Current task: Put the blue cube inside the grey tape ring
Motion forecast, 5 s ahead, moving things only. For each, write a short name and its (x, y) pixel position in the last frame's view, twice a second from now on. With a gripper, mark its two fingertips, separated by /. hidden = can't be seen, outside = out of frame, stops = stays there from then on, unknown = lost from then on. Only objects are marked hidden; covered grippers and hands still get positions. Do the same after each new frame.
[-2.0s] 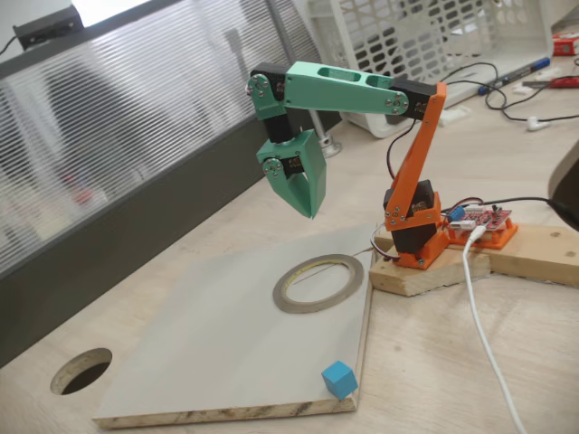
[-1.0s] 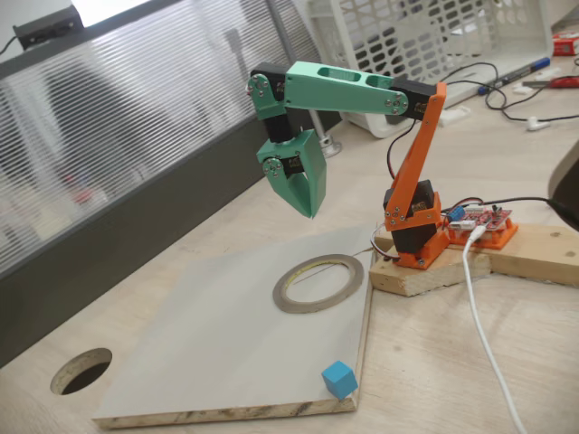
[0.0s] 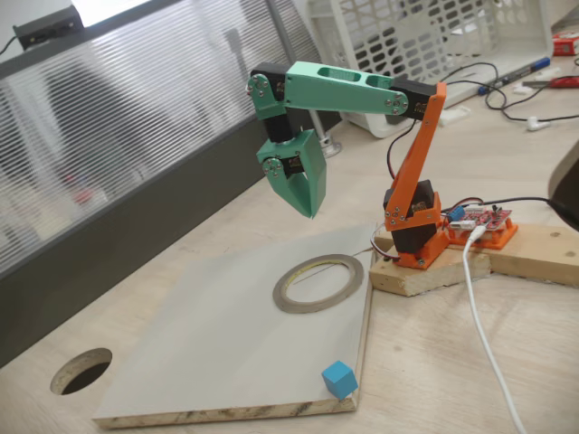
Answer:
gripper: (325, 227)/(326, 226) (325, 227)/(326, 226) (325, 227)/(326, 226) (325, 234)/(325, 233) (386, 258)/(384, 258) (403, 256)/(401, 256) (402, 256)/(401, 256) (409, 295)/(407, 294) (380, 372)/(378, 371) (352, 370)/(350, 370) (352, 370)/(350, 370)

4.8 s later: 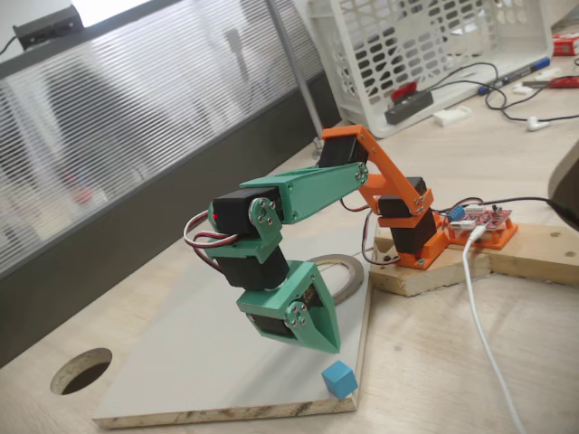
blue cube: (339, 380) (339, 380) (339, 380) (339, 380) (339, 380) (339, 380) (339, 380) (339, 380) (339, 380) (339, 380) (330, 366)
gripper: (352, 370)/(350, 370) (352, 370)/(351, 370) (356, 371)/(354, 370) (358, 373)/(356, 372) (362, 355)/(269, 319) (367, 352)/(270, 315) (382, 373)/(283, 331) (382, 373)/(283, 331) (382, 372)/(283, 331) (383, 390)/(310, 357) (373, 416)/(364, 411)

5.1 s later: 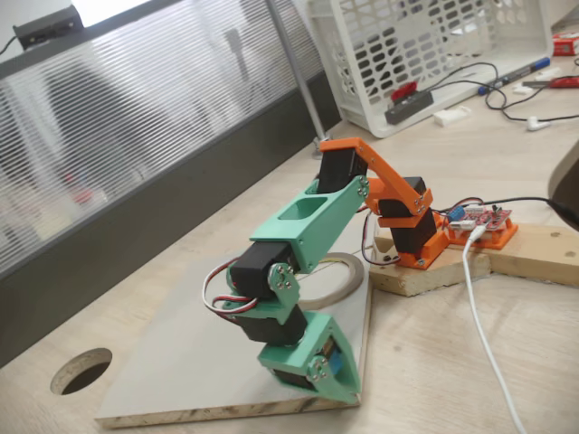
blue cube: (327, 363) (324, 361) (303, 308) (260, 246) (284, 239) (297, 243) (303, 251) stops
gripper: (373, 419)/(366, 416) (369, 417)/(362, 414) (333, 369)/(327, 367) (276, 306)/(275, 303) (313, 266)/(315, 263) (316, 294)/(319, 290) (316, 291)/(318, 287) stops

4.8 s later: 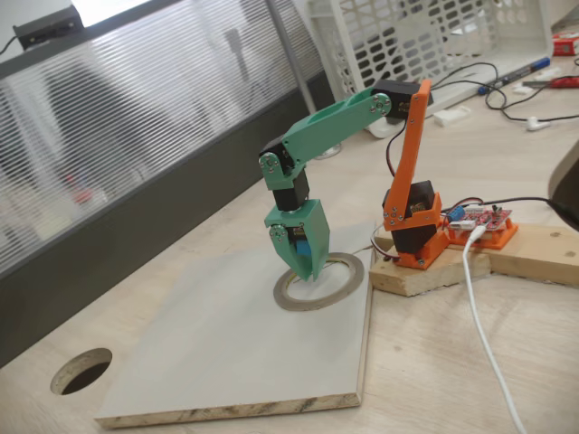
blue cube: (304, 247) (305, 257) (307, 267) (308, 273) stops
gripper: (317, 287)/(320, 283) (327, 293)/(329, 289) (344, 284)/(366, 248) (353, 270)/(382, 218) (335, 231)/(366, 180) (335, 230)/(366, 181) (346, 241)/(354, 228) (344, 240)/(345, 239) (322, 228)/(322, 227) (317, 226)/(318, 225) (317, 226)/(318, 225)

